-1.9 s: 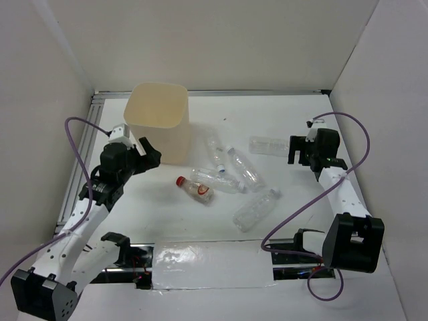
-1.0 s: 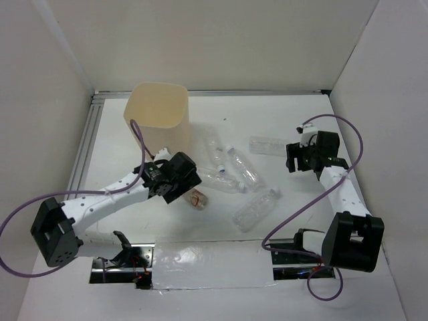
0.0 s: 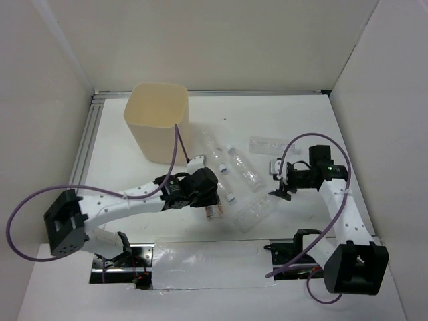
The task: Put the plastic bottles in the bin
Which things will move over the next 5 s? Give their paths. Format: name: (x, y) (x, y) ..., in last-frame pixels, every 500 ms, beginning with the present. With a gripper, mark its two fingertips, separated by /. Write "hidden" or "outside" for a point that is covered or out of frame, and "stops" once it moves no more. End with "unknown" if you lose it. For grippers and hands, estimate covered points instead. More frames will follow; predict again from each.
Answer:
small red-capped bottle: (212, 202) (174, 115) (158, 102) hidden hidden hidden hidden hidden hidden hidden hidden
wide clear plastic bottle: (256, 212) (256, 212) (255, 206) (254, 202) (239, 150) (176, 94) hidden (156, 122) stops
clear plastic bottle: (217, 181) (218, 178) (218, 177) (218, 178) (219, 179) (219, 179) (219, 179) (220, 178) (220, 178) (215, 181) (215, 118)
robot's left gripper: (204, 199)/(218, 198) (181, 88)/(197, 85) (130, 95)/(152, 87) (165, 107)/(191, 108) (181, 182)/(202, 184) (179, 200)/(197, 197) (193, 189)/(211, 181) (206, 182)/(223, 171) (214, 182)/(231, 171) (216, 189)/(221, 186) (207, 120)/(221, 120)
robot's right gripper: (268, 193)/(270, 173) (264, 208)/(257, 187) (259, 212)/(248, 192) (257, 208)/(252, 200) (238, 153)/(237, 139) (165, 88)/(167, 76) (152, 105)/(156, 86) (208, 71)/(209, 71) (260, 126)/(272, 121) (260, 134)/(272, 126) (254, 152)/(257, 150)

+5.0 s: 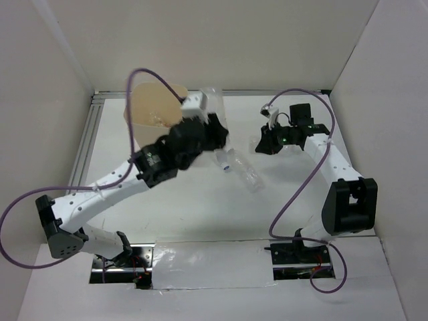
clear plastic bottle: (215, 118) (156, 102) hidden (154, 120) (154, 120) (159, 120) (164, 116) (166, 115) (166, 115) (166, 115) hidden
clear bottle with white cap: (245, 169) (246, 169) (247, 166) (241, 127) (202, 83) (155, 88) (155, 110) (155, 116) (155, 116) (155, 116) hidden
clear bottle with blue cap: (215, 150) (215, 150) (215, 150) (215, 150) (215, 150) (215, 150) (215, 150) (217, 148) (219, 145) (235, 119) (191, 82)
robot's left gripper: (213, 130)/(227, 130) (132, 90)/(144, 84) (133, 104)/(156, 95) (170, 132)/(192, 137) (189, 191)/(209, 197) (195, 194)/(215, 200) (207, 169)/(228, 168) (207, 160)/(227, 154) (207, 158)/(216, 156) (221, 158)/(231, 159) (194, 102)/(206, 101)
robot's right gripper: (255, 150)/(257, 149) (242, 167)/(256, 156) (241, 174)/(256, 165) (243, 162)/(249, 157) (196, 64)/(203, 55) (152, 103)/(161, 93) (183, 75)/(196, 64) (278, 111)/(295, 109) (282, 122)/(298, 116) (281, 121)/(289, 117) (282, 124)/(294, 118)

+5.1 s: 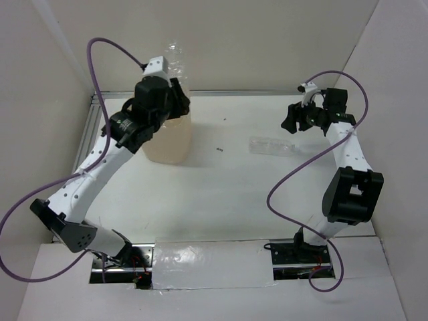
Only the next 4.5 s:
clear bottle with blue cap: (175, 74) (159, 93) (162, 102) (165, 105) stops
ribbed clear plastic bottle: (274, 146) (274, 146) (274, 146) (274, 146) (271, 144) (233, 113) (172, 67) (150, 79) (149, 102) (157, 110)
robot's left gripper: (177, 103)/(189, 101) (158, 118)/(169, 115) (155, 121)/(177, 114) (154, 123)/(177, 123) (158, 174)/(177, 176) (165, 194)/(183, 195) (169, 197)/(186, 197) (168, 198)/(185, 199) (167, 199)/(184, 198) (173, 194)/(191, 195)
robot's right gripper: (282, 125)/(294, 119) (281, 128)/(294, 122) (283, 130)/(299, 121) (281, 152)/(286, 133) (264, 152)/(263, 140) (235, 101)/(237, 90) (158, 51)/(164, 42) (126, 84)/(132, 78) (132, 91)/(142, 77) (204, 65)/(225, 52)

